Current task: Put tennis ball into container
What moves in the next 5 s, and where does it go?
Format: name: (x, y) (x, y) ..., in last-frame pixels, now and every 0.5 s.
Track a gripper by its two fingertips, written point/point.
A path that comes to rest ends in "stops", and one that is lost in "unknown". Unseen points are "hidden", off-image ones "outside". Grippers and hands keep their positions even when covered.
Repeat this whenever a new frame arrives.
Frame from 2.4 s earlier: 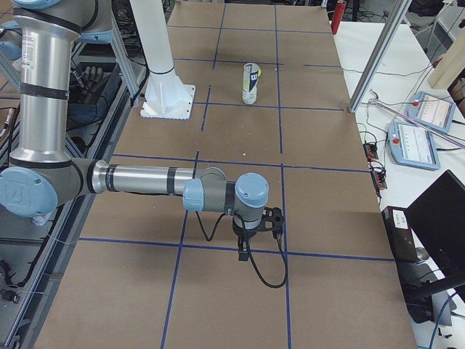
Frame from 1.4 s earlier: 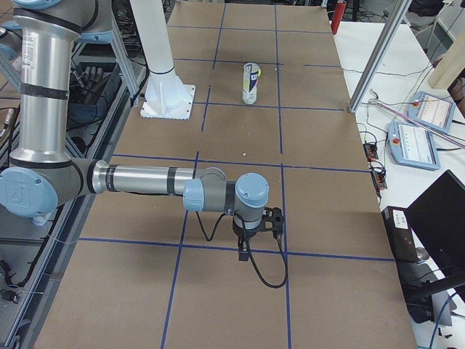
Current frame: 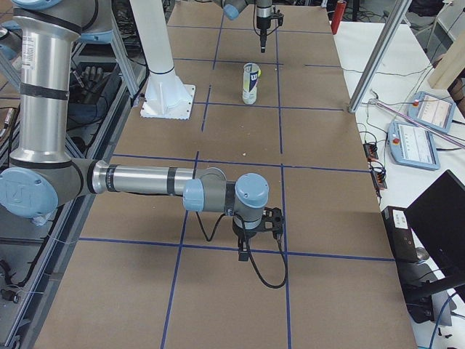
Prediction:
yellow tennis ball: (255, 72) (255, 72) (255, 72) (255, 72) (256, 71) (256, 69) (257, 66) (261, 48) (262, 39) (258, 49) (255, 56)
right gripper: (263, 52)/(263, 47) (261, 62)/(261, 57) (259, 67)/(259, 62) (256, 72)/(256, 67) (256, 73)/(256, 67) (256, 71)/(256, 66) (257, 69)/(257, 63) (261, 50)/(261, 45) (262, 42)/(262, 36) (259, 52)/(259, 45) (257, 59)/(257, 52)

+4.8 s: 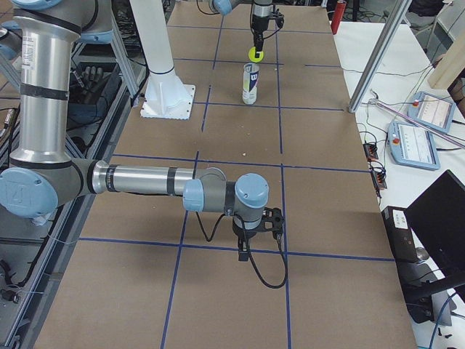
yellow tennis ball: (256, 55) (255, 57) (254, 60) (252, 68) stops
right gripper: (257, 57)/(257, 51) (256, 61)/(256, 54) (255, 64)/(255, 57) (254, 63)/(255, 57) (258, 56)/(259, 50) (264, 45)/(264, 39) (268, 37)/(268, 31) outside outside outside outside

